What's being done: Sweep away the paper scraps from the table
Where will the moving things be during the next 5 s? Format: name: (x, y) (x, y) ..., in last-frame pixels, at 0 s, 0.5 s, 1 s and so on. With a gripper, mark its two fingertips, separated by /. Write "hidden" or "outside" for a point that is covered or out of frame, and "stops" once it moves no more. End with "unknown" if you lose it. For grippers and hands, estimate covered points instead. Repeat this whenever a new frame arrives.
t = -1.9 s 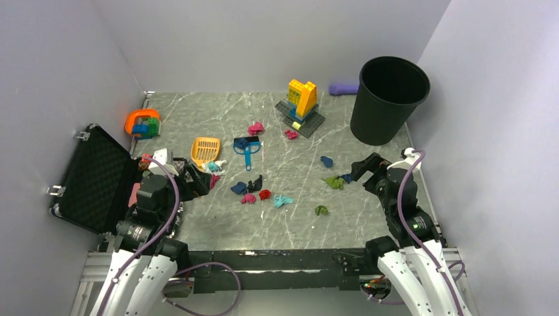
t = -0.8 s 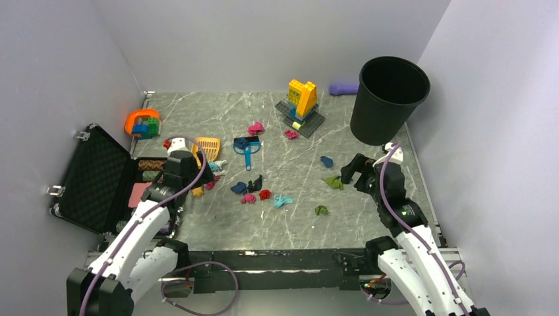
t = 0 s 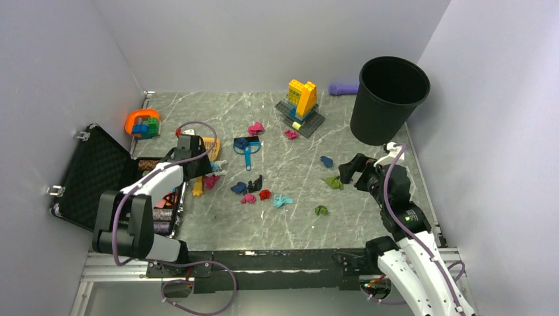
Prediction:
orange slotted scoop: (204, 161) (204, 157) (206, 144) (246, 144) (272, 159) (272, 160) (272, 160) (272, 160) (277, 160) (283, 161) (286, 161)
robot's left gripper: (195, 173)/(208, 169) (203, 172)/(208, 170) (201, 158)/(206, 157) (246, 160)/(251, 160) (270, 158)/(287, 159) (243, 148)/(260, 145) (223, 171)/(239, 167) (217, 171)/(233, 167) (218, 172)/(234, 169) (237, 159)/(251, 158) (241, 160)/(251, 161)
robot's right gripper: (340, 166)/(364, 171) (337, 165)/(361, 170) (335, 163)/(358, 168) (334, 162)/(356, 168) (330, 164)/(352, 169) (302, 173)/(324, 175) (277, 169)/(294, 169) (268, 172)/(280, 171) (271, 174)/(276, 174) (281, 175)/(298, 174) (293, 170)/(312, 169)

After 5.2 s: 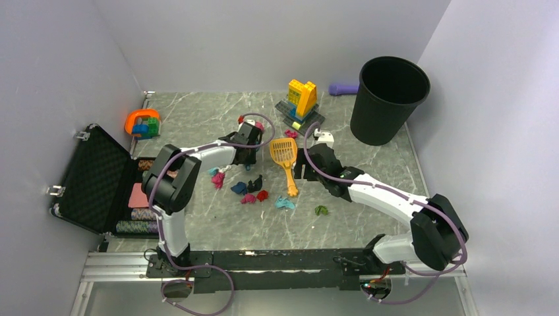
blue hand brush: (249, 149) (250, 151) (257, 166) (280, 176) (285, 181) (284, 178) (296, 169) (298, 156) stops
dark blue paper scrap: hidden hidden (255, 164) (273, 169) stops
robot's left gripper: (244, 160)/(250, 160) (242, 163)/(244, 163) (250, 184)/(252, 185) (271, 188)/(272, 188) (275, 191)/(276, 192) (273, 187)/(274, 189) (258, 166)/(270, 173) (266, 162)/(269, 162) (267, 160)/(270, 159) (275, 161)/(277, 160) (279, 159)/(279, 159)
robot's right gripper: (295, 168)/(314, 168) (295, 168)/(313, 168) (282, 165)/(300, 165) (283, 164)/(299, 166) (282, 173)/(291, 175) (285, 179)/(288, 180) (297, 170)/(297, 170) (299, 156)/(300, 156) (300, 151)/(300, 151) (294, 152)/(294, 152) (293, 153)/(294, 153)

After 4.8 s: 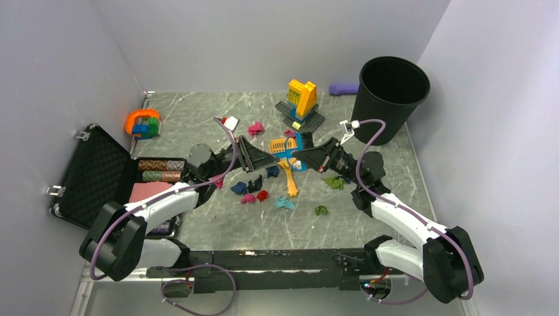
orange slotted scoop: (286, 161) (286, 161) (286, 161) (286, 161) (286, 161) (286, 161) (282, 160) (280, 159) (279, 158) (281, 148) (287, 145)
blue hand brush: (296, 152) (297, 155) (296, 156) (252, 149) (206, 162) (190, 166) (186, 166) (186, 166) (189, 166) (197, 171) (212, 172)
robot's left gripper: (279, 159)/(279, 159) (279, 159)/(279, 159) (279, 159)/(279, 159) (241, 149)/(242, 149) (202, 168)/(202, 168) (192, 169)/(192, 169) (187, 169)/(188, 169) (187, 169)/(188, 169) (189, 168)/(190, 168) (197, 174)/(198, 174) (211, 172)/(211, 172)
robot's right gripper: (293, 152)/(293, 152) (294, 155)/(295, 155) (294, 156)/(296, 155) (303, 157)/(320, 156) (287, 178)/(305, 173) (285, 181)/(297, 178) (283, 176)/(288, 174) (280, 173)/(288, 171) (280, 170)/(284, 170) (284, 163)/(288, 162) (289, 162)/(294, 161)

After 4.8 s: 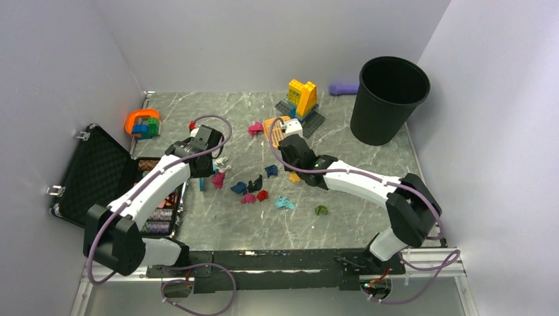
orange slotted scoop: (283, 143) (291, 148) (294, 153) (291, 157) (289, 159) (288, 159) (284, 156) (285, 155) (299, 137) (320, 133) (335, 137)
blue hand brush: (202, 173) (226, 171) (230, 167) (212, 163) (210, 164) (209, 166) (209, 166) (213, 166) (228, 163) hidden hidden
pink paper scrap: (218, 180) (238, 182) (251, 183) stops
dark blue paper scrap: (238, 188) (245, 191) stops
black paper scrap: (255, 184) (258, 186) (260, 187) (260, 187) (260, 187) (260, 187) (260, 187) (260, 187) (260, 187) (262, 188) (265, 190)
small light blue paper scrap: (213, 170) (237, 171) (252, 172) (252, 172) (252, 172) (252, 172) (252, 172) (252, 172) (252, 172) (257, 174) (263, 178)
white paper scrap: (222, 163) hidden hidden (232, 156) (232, 156) (232, 156) (232, 156) (232, 156) hidden hidden (256, 169)
robot's left gripper: (201, 174)/(201, 174) (236, 169)/(236, 169) (226, 159)/(226, 159) (211, 164)/(212, 164) (209, 166)/(209, 166) (208, 168)/(209, 168) (208, 167)/(208, 167) (213, 167)/(213, 167) (227, 152)/(227, 152) (249, 161)/(249, 161) (244, 124)/(244, 124)
robot's right gripper: (285, 157)/(290, 156) (291, 161)/(296, 160) (298, 170)/(303, 169) (290, 166)/(295, 166) (289, 174)/(298, 173) (287, 178)/(294, 177) (284, 173)/(289, 172) (286, 171)/(291, 170) (297, 152)/(302, 151) (324, 153)/(330, 153) (330, 159)/(337, 159)

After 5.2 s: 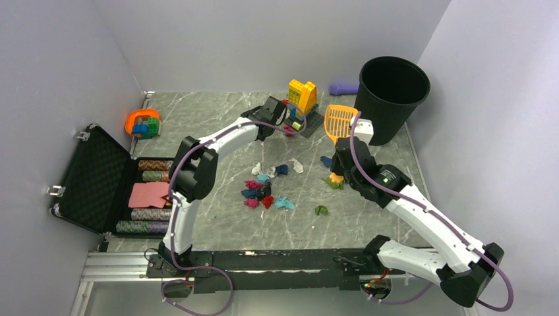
orange slotted scoop: (339, 136) (343, 132) (346, 130) (349, 128) (349, 128) (349, 128) (352, 129) (355, 130) (369, 132) (384, 134) (388, 134)
blue hand brush: hidden (263, 140) hidden (276, 123) hidden hidden hidden hidden (328, 136) (329, 148) (301, 158)
pink paper scrap: hidden (273, 157) (273, 156) (273, 156) (271, 161) (270, 164) hidden (269, 169) stops
pink paper scrap: (288, 131) (280, 152) (279, 155) (279, 155) (277, 161) (278, 163) hidden (286, 168) stops
blue paper scrap: (327, 161) (327, 161) (327, 161) (327, 161) (327, 161) (327, 161) (327, 161) (327, 161) (327, 161) (327, 161) (296, 160)
robot's left gripper: (248, 125)/(248, 125) (267, 145)/(267, 145) (271, 131)/(271, 131) (278, 123)/(278, 123) (281, 145)/(281, 146) (276, 144)/(276, 144) (284, 144)/(284, 145) (276, 158)/(276, 158) (307, 136)/(307, 136) (338, 143)/(338, 143) (300, 153)/(300, 153)
robot's right gripper: (335, 158)/(341, 158) (339, 154)/(345, 155) (341, 151)/(347, 152) (344, 150)/(350, 151) (344, 150)/(350, 151) (343, 150)/(349, 151) (346, 152)/(353, 153) (348, 153)/(355, 154) (360, 154)/(366, 156) (372, 155)/(378, 158) (373, 156)/(379, 159)

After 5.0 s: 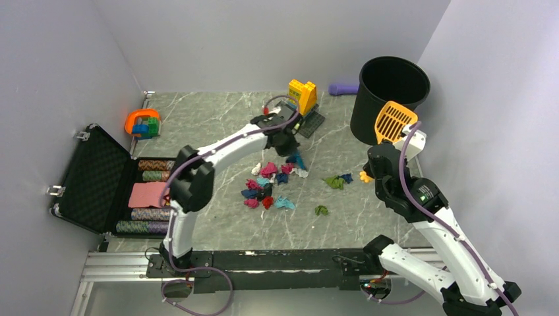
orange slotted scoop: (388, 134) (383, 135) (386, 135) (383, 133) (379, 133) (374, 136) (360, 145) (332, 170) (309, 213) (291, 239) (280, 229)
blue hand brush: (296, 158) (306, 154) (351, 175) (309, 163) (322, 179) (324, 200) (280, 187) (267, 169) (243, 157) (227, 154) (232, 167)
pink paper scrap: (269, 169) (269, 169) hidden (269, 169) hidden hidden (255, 164) (257, 165) stops
pink paper scrap: (286, 168) (285, 168) hidden (282, 168) (282, 169) hidden hidden (274, 167) stops
pink paper scrap: (252, 185) (252, 185) (252, 185) (252, 185) (252, 185) (252, 185) (242, 185) (236, 184) (236, 184) (237, 185) (240, 186)
dark blue paper scrap: (249, 193) (249, 193) (249, 193) (249, 193) (249, 193) (249, 193) (240, 195) stops
black paper scrap: (265, 190) (265, 190) (265, 190) (265, 190) (265, 190) (265, 190) (254, 189) (248, 189) (248, 189) (248, 189) hidden
red paper scrap: (267, 202) (267, 202) (267, 202) (267, 202) (267, 202) (267, 202) (260, 213) (255, 220) (255, 220) (255, 219) (256, 214)
light blue paper scrap: (285, 203) (285, 203) (285, 203) (285, 203) (285, 203) (285, 203) (271, 199) (261, 197) (261, 197) (261, 197) hidden
small green paper scrap: (321, 210) (321, 210) (321, 210) (321, 210) (321, 210) (307, 202) (271, 186) (257, 183) (258, 183) (258, 183) hidden
large green paper scrap: (334, 182) (334, 182) (334, 182) (307, 188) (296, 190) (295, 191) (270, 181) (258, 178) (263, 180) (266, 181) hidden
blue paper scrap: (291, 160) (278, 158) hidden (277, 158) hidden hidden hidden (276, 157) stops
dark blue paper scrap: (347, 178) (347, 178) (347, 178) (314, 175) (301, 174) hidden (300, 175) (300, 175) (300, 175) (300, 175) hidden
dark blue paper scrap: (282, 178) (280, 179) (280, 179) (279, 178) (279, 178) (279, 178) hidden (259, 174) (260, 174) (260, 174) hidden
small light blue paper scrap: (262, 181) (262, 181) (262, 181) (262, 181) (262, 181) (262, 181) (251, 179) (245, 177) (245, 177) (245, 177) hidden
white paper scrap: (256, 169) (256, 169) hidden (256, 169) hidden hidden hidden (251, 159) (251, 159) (251, 159) hidden
white paper scrap: (300, 173) (297, 175) (297, 175) (294, 175) (293, 175) hidden (288, 175) (288, 175) (288, 175) (288, 175) hidden
robot's left gripper: (294, 154)/(295, 153) (306, 149)/(306, 149) (354, 170)/(354, 170) (292, 160)/(292, 160) (318, 169)/(318, 169) (322, 200)/(322, 200) (277, 177)/(277, 177) (270, 163)/(270, 163) (236, 137)/(236, 137) (228, 146)/(228, 146) (232, 168)/(232, 168)
robot's right gripper: (373, 156)/(379, 159) (370, 156)/(376, 159) (372, 156)/(378, 160) (371, 155)/(377, 158) (365, 155)/(371, 158) (363, 156)/(369, 159) (354, 161)/(360, 163) (333, 187)/(339, 187) (312, 226)/(318, 225) (301, 258)/(306, 254) (289, 246)/(293, 241)

